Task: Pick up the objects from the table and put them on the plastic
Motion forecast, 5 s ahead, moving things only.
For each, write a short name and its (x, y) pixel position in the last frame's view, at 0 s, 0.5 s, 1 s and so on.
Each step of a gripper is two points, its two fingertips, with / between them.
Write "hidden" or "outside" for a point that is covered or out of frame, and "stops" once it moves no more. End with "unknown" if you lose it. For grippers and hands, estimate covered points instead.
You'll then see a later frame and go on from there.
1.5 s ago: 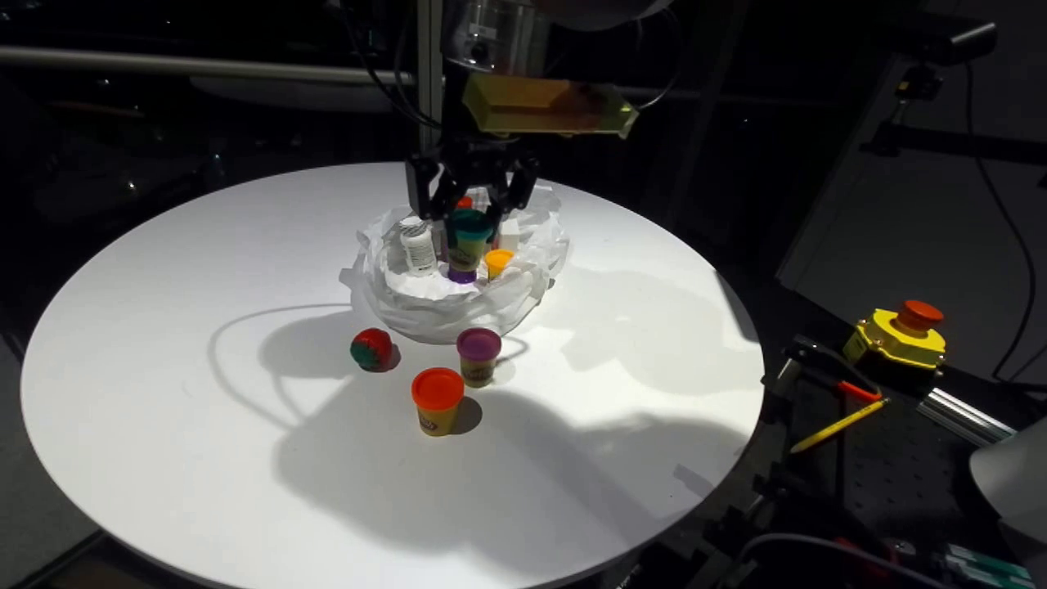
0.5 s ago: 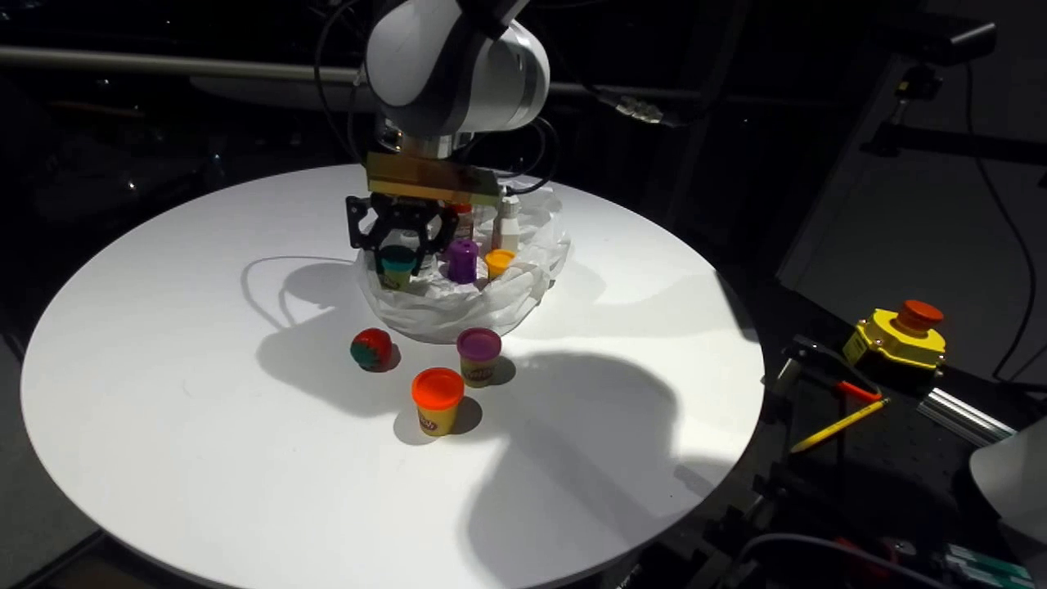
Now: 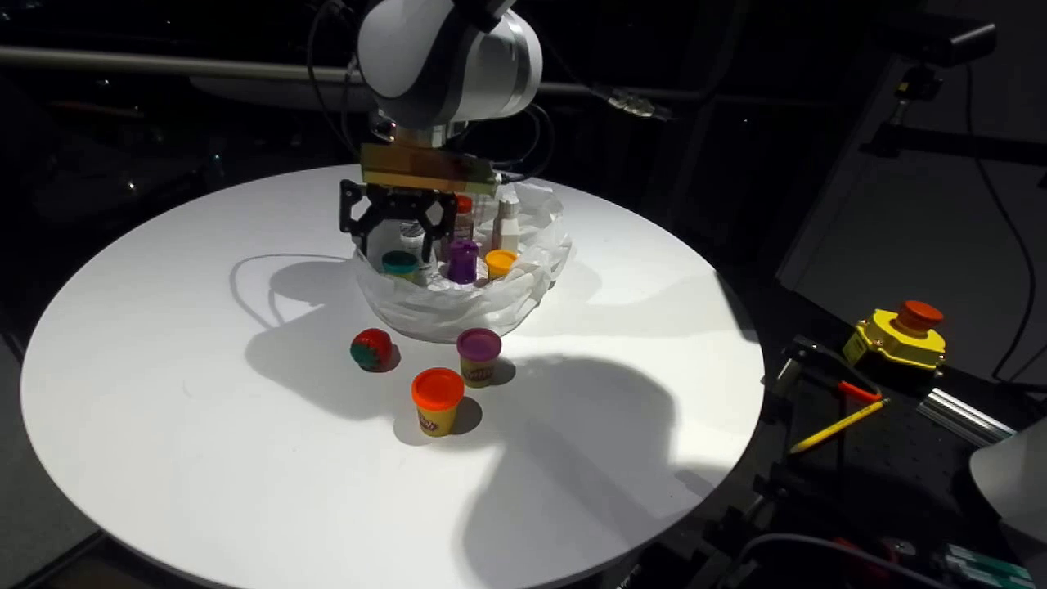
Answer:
play-doh tub with magenta lid: (478, 357) (478, 357) (478, 357) (478, 357) (478, 357) (476, 356) (480, 340) (453, 280) (438, 254) (431, 243) (443, 249)
gripper: (423, 259)/(367, 259) (445, 211)/(370, 218) (500, 259)/(424, 277) (529, 308)/(456, 323) (524, 339)/(451, 353) (500, 354)/(450, 362) (503, 346)/(462, 352) (476, 276)/(432, 276) (450, 244)/(411, 242) (449, 245)/(413, 243) (464, 250)/(430, 248)

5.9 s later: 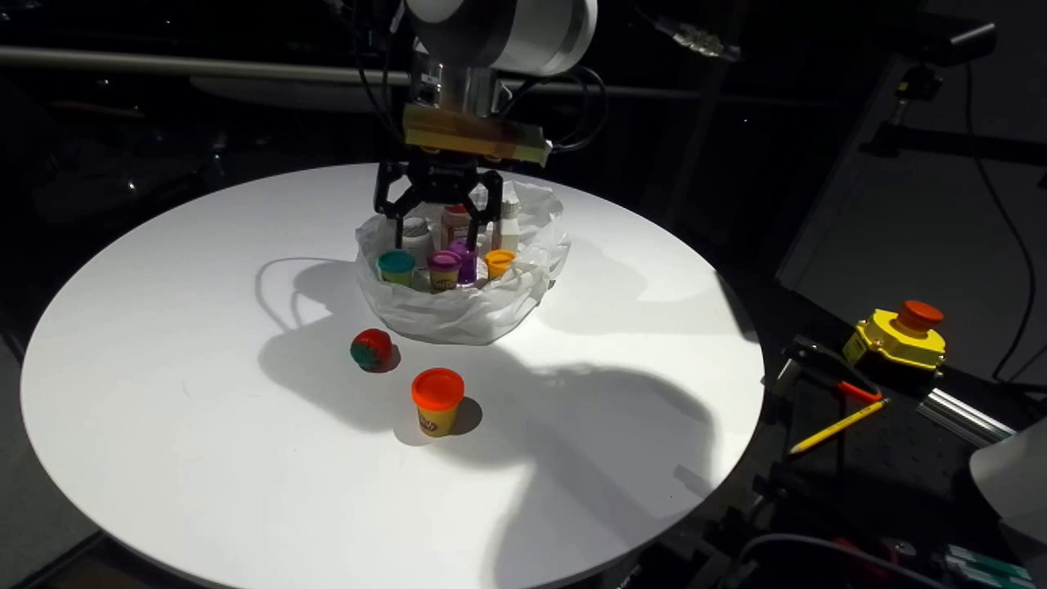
play-doh tub with red lid: (437, 401) (437, 401) (437, 401) (437, 401) (439, 400) (434, 351) (436, 277) (456, 249) (468, 242) (471, 249) (474, 269)
gripper: (468, 248)/(402, 246) (472, 272)/(383, 289) (480, 338)/(397, 360) (491, 377)/(412, 405) (470, 392)/(413, 414) (469, 372)/(424, 387) (451, 258)/(409, 260) (480, 250)/(444, 250) (485, 239)/(450, 236) (498, 247)/(462, 243) (503, 278)/(467, 277)

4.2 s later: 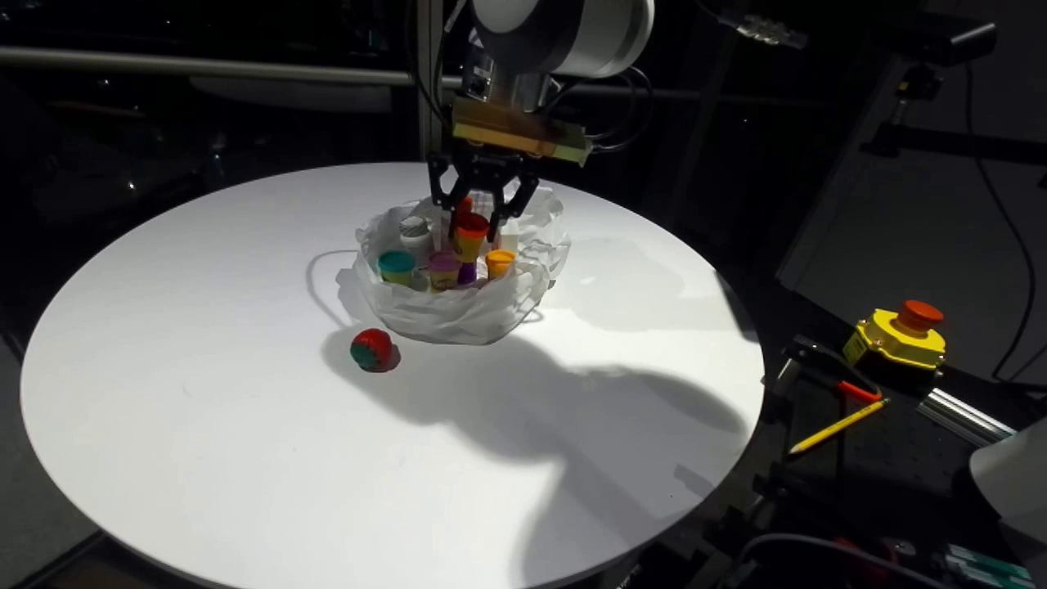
play-doh tub with red lid: (469, 237) (472, 257) (475, 277) (475, 285) stops
gripper: (488, 239)/(453, 235) (498, 257)/(461, 254) (504, 290)/(469, 289) (493, 254)/(432, 251) (458, 207)/(373, 209) (430, 311)/(346, 322) (412, 343)/(327, 356) (407, 347)/(328, 361) (403, 340)/(325, 352) (395, 346)/(342, 354) (391, 346)/(349, 352)

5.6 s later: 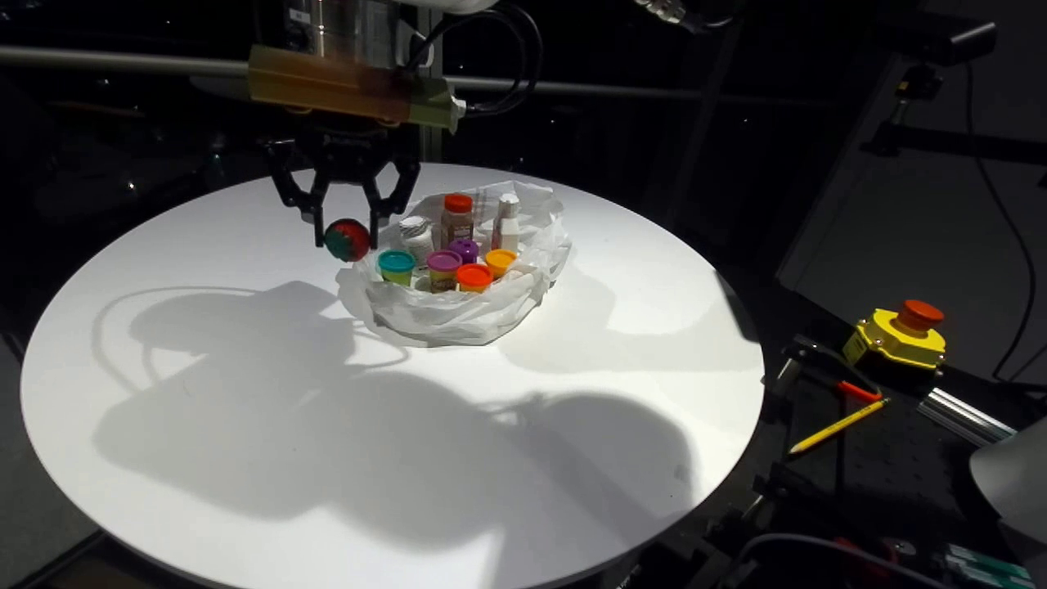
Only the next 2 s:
toy strawberry: (347, 239) (410, 259) (416, 283) (417, 293) (417, 293)
gripper: (371, 245)/(325, 243) (432, 261)/(393, 261) (453, 264)/(402, 265) (515, 200)/(439, 205) (638, 138)/(565, 144)

